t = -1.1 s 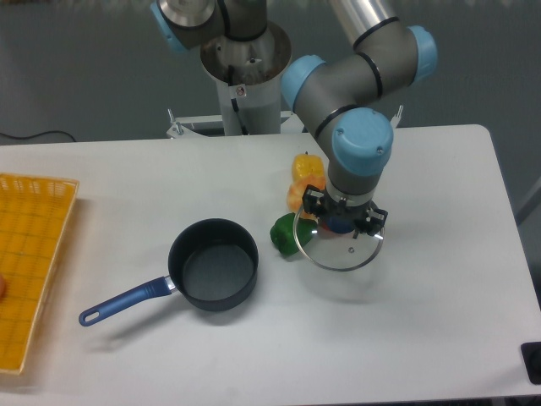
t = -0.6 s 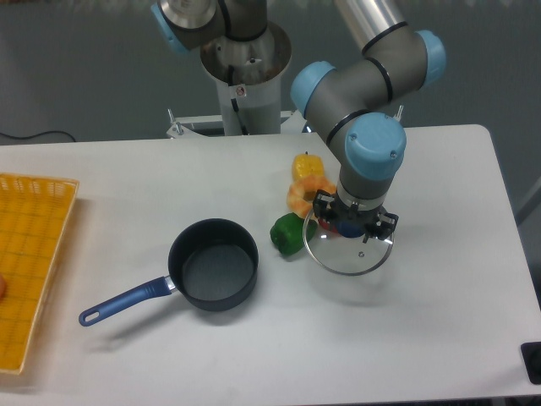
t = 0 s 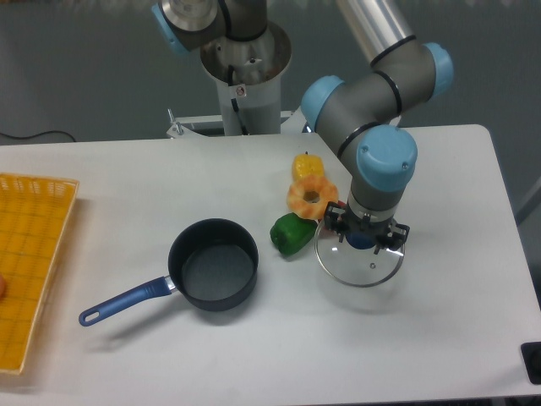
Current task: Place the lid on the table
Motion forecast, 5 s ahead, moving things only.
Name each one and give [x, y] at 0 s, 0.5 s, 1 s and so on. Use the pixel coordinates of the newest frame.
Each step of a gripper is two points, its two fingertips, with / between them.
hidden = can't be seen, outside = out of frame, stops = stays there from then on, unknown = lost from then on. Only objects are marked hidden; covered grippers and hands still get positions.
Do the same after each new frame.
glass lid with blue knob: [359, 251] [364, 263] [366, 271] [364, 275] [362, 278] [359, 282] [354, 284] [351, 284] [347, 284] stops
gripper: [372, 248]/[347, 240] [377, 261]/[352, 252] [379, 271]/[354, 263] [378, 275]/[353, 267] [376, 279]/[351, 271] [372, 282]/[348, 275] [368, 284]/[343, 277] [365, 284]/[340, 278] [361, 284]/[337, 278] [359, 283]/[335, 277] [358, 284]/[331, 277]

